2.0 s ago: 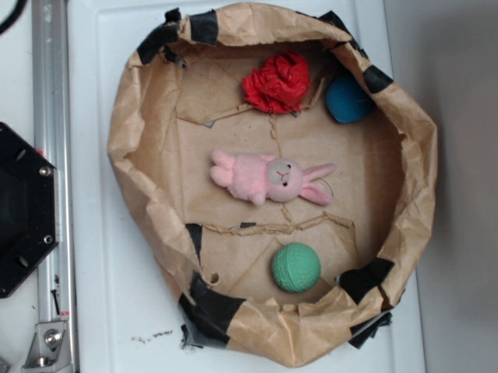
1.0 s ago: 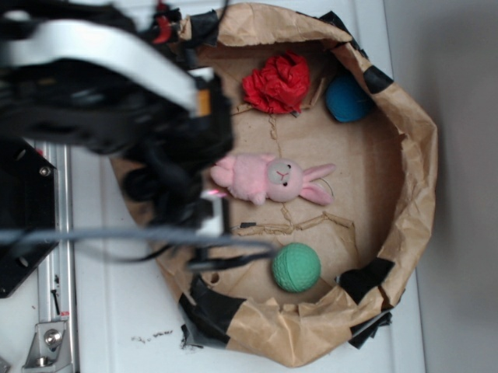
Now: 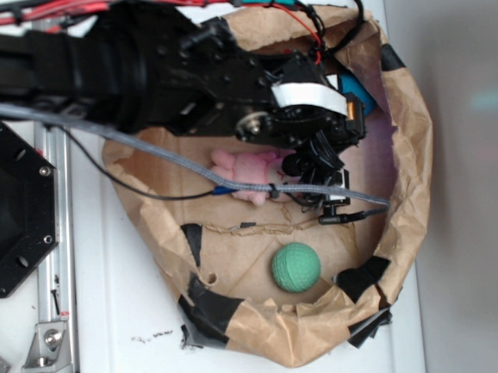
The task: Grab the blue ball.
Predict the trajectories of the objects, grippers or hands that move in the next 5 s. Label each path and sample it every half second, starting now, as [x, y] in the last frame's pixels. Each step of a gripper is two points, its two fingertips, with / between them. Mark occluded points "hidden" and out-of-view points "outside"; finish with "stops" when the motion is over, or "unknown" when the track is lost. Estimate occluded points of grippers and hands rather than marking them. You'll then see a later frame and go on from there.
red crumpled paper: [277, 83] hidden [277, 85] hidden hidden [275, 83] [275, 83] [275, 83] [270, 86] [261, 95] [279, 95]
black robot gripper: [331, 95]/[327, 148] [342, 91]/[337, 136] [341, 73]/[339, 104] [325, 113]/[320, 139] [315, 116]/[308, 151] [335, 88]/[328, 137] [339, 64]/[332, 124] [332, 56]/[328, 115] [319, 51]/[321, 110] [307, 51]/[316, 107] [324, 59]/[332, 111]

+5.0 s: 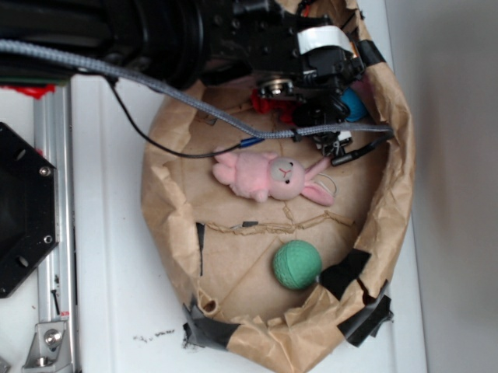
red crumpled paper: [279, 95] [282, 95] [242, 130] stops
black robot gripper: [324, 59]/[332, 111] [326, 63]/[334, 99] [286, 78]/[293, 106] [280, 77]/[291, 118] [274, 76]/[290, 131] [291, 69]/[308, 125] [303, 62]/[322, 118] [316, 65]/[333, 118] [328, 67]/[344, 119] [343, 70]/[355, 118] [345, 72]/[354, 116]

